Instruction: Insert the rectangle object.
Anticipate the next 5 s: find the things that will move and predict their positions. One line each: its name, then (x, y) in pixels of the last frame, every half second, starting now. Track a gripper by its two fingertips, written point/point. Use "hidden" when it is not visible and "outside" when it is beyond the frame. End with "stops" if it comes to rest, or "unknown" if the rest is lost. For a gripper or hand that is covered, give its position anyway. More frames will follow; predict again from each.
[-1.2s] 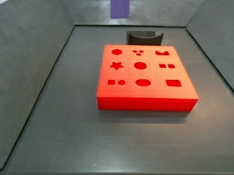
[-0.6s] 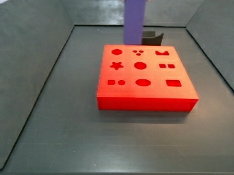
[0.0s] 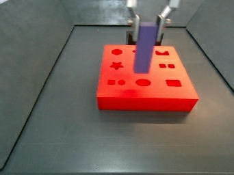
purple rectangular peg: (146, 47) (161, 52) (177, 57) (187, 61) (187, 58) (186, 58) (185, 61) (184, 63) (183, 64) (181, 67) (177, 74)
robot gripper: (135, 41)/(158, 41) (152, 46)/(173, 46) (169, 52)/(188, 51) (179, 57)/(198, 54) (179, 55)/(199, 52) (178, 55)/(197, 53) (178, 57)/(197, 56) (177, 58)/(196, 58) (176, 59)/(195, 59) (175, 62)/(193, 62) (172, 71)/(188, 71)

